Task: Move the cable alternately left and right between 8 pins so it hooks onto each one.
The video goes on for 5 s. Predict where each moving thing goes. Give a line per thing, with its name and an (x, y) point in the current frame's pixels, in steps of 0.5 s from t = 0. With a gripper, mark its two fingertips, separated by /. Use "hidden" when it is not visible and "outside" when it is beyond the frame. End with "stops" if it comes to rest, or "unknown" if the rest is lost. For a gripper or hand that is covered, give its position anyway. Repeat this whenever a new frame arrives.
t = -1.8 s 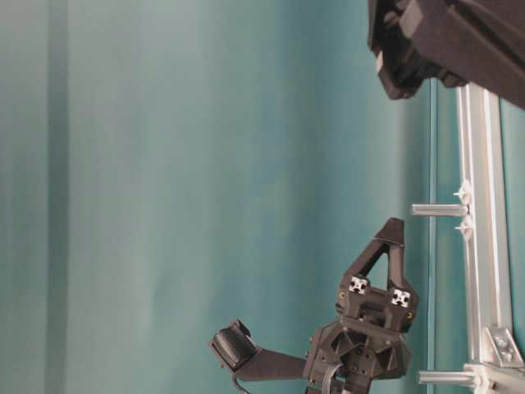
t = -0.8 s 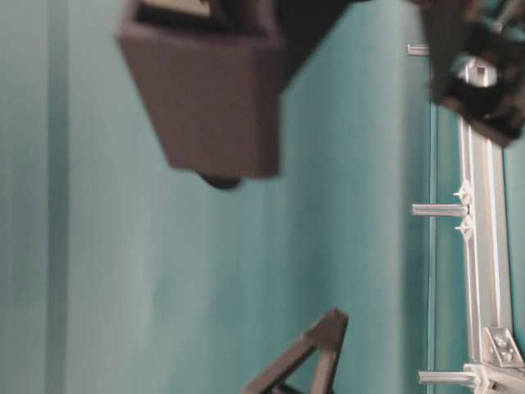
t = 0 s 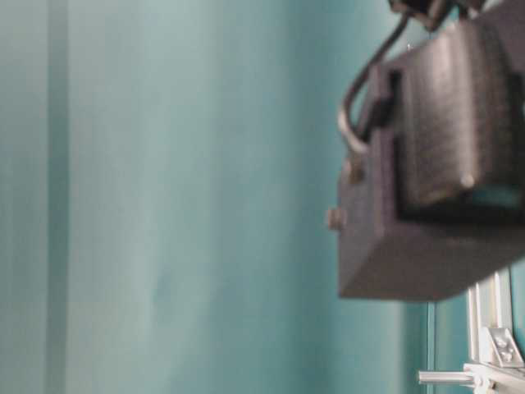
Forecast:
white flat cable: hidden hidden hidden hidden hidden (519, 160) (512, 215) hidden hidden hidden hidden
robot's right gripper: outside outside outside outside outside outside/(523, 154) (523, 241)/(504, 240) outside outside outside outside

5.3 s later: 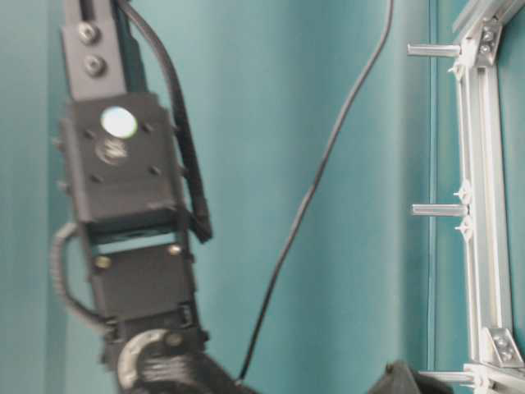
white flat cable: hidden hidden (518, 335) (501, 331) (485, 366) hidden (439, 388) (438, 377) (441, 362) (446, 353) (451, 350)
robot's right gripper: outside outside outside/(523, 339) (478, 337)/(473, 318) (458, 392)/(451, 376) outside outside (395, 392)/(389, 378) (427, 360)/(420, 344) (431, 332)/(426, 315) (437, 351)/(431, 335)

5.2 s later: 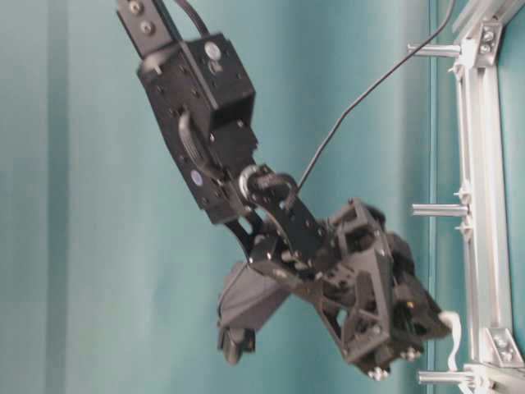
white flat cable: (453, 350) (452, 327) (446, 311) (447, 281) (451, 243) (450, 221) (449, 213) (443, 214) (444, 215) (456, 210) (459, 207)
robot's right gripper: (443, 339)/(438, 322) (448, 274)/(450, 255) (442, 248)/(453, 230) (425, 172)/(435, 153) (438, 97)/(446, 77) (398, 54)/(399, 35) (363, 69)/(358, 54) (348, 52)/(341, 38) (366, 56)/(360, 44) (402, 40)/(398, 28) (417, 23)/(418, 8)

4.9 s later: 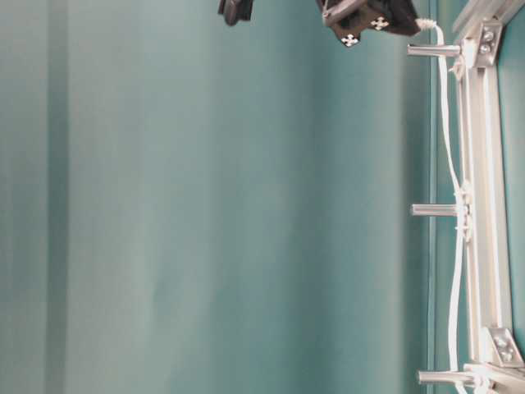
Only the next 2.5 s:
robot's right gripper: (411, 31)/(411, 18) (439, 19)/(442, 4) (453, 22)/(456, 8) (469, 7)/outside (466, 12)/outside (461, 21)/outside

